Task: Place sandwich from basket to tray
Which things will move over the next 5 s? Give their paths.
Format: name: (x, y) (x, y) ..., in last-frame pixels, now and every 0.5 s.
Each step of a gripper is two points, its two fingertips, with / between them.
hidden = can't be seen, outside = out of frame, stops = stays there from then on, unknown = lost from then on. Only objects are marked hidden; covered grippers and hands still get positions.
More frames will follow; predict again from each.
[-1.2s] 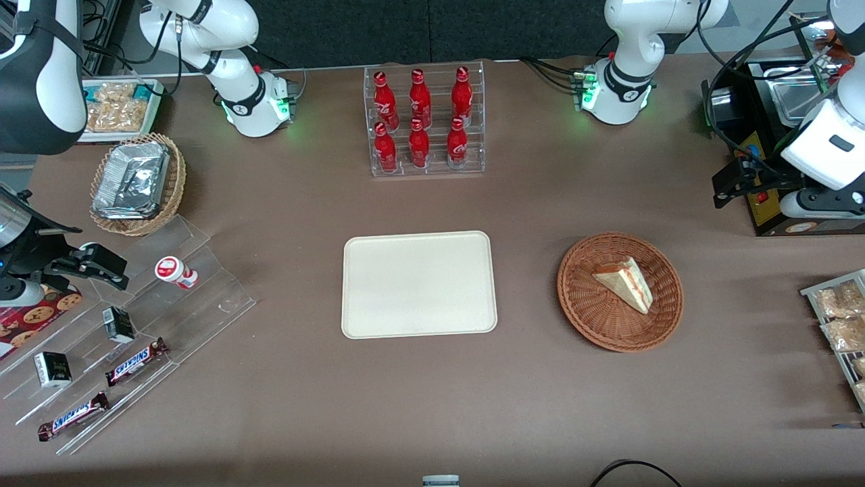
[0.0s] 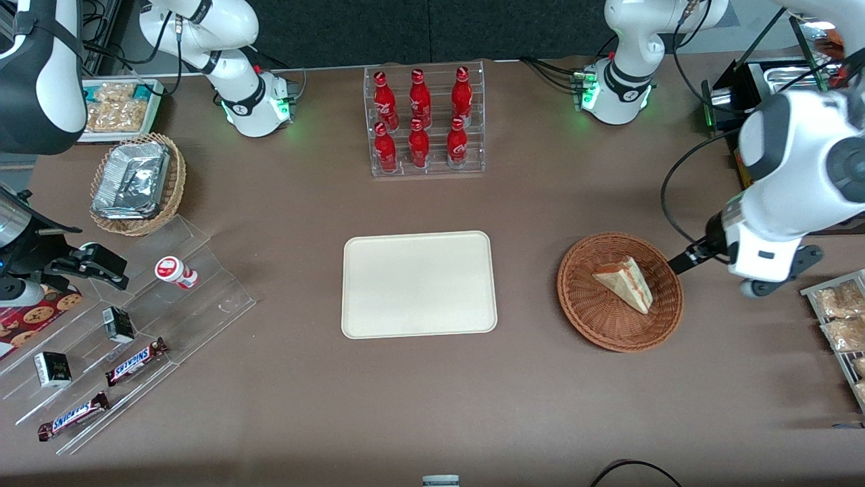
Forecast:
triangular sandwich: (624, 283) (624, 283) (624, 283) (624, 283) (620, 285) (588, 279) (537, 274) (488, 275) (439, 276) (425, 279) (424, 282)
gripper: (675, 266)/(712, 242) (647, 283)/(672, 254) (625, 292)/(648, 264) (618, 293)/(640, 266) (620, 287)/(628, 277) (596, 278)/(603, 272) (529, 254)/(536, 252) (460, 246)/(467, 245) (431, 255)/(437, 254) (424, 274)/(429, 274) (414, 277)/(434, 276)

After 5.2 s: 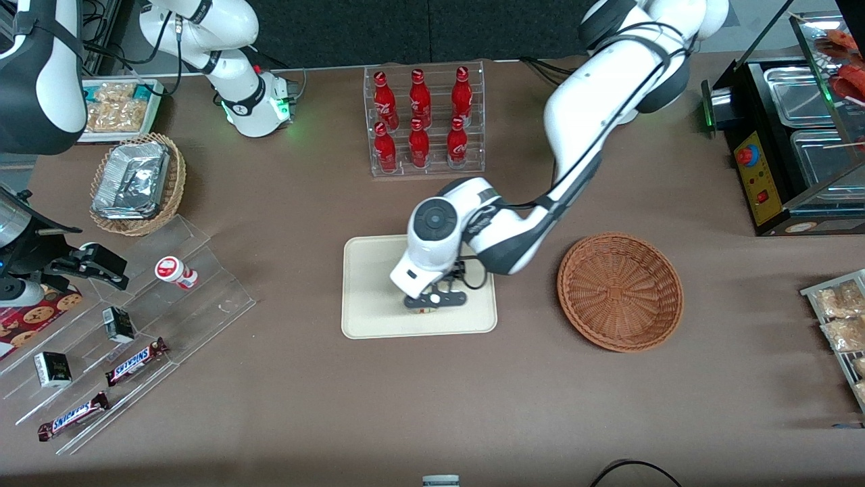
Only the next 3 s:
gripper: (415, 285)/(448, 283) (493, 301)/(535, 299) (619, 287)/(661, 292) (715, 251)/(766, 254) (743, 226)/(801, 226) stops

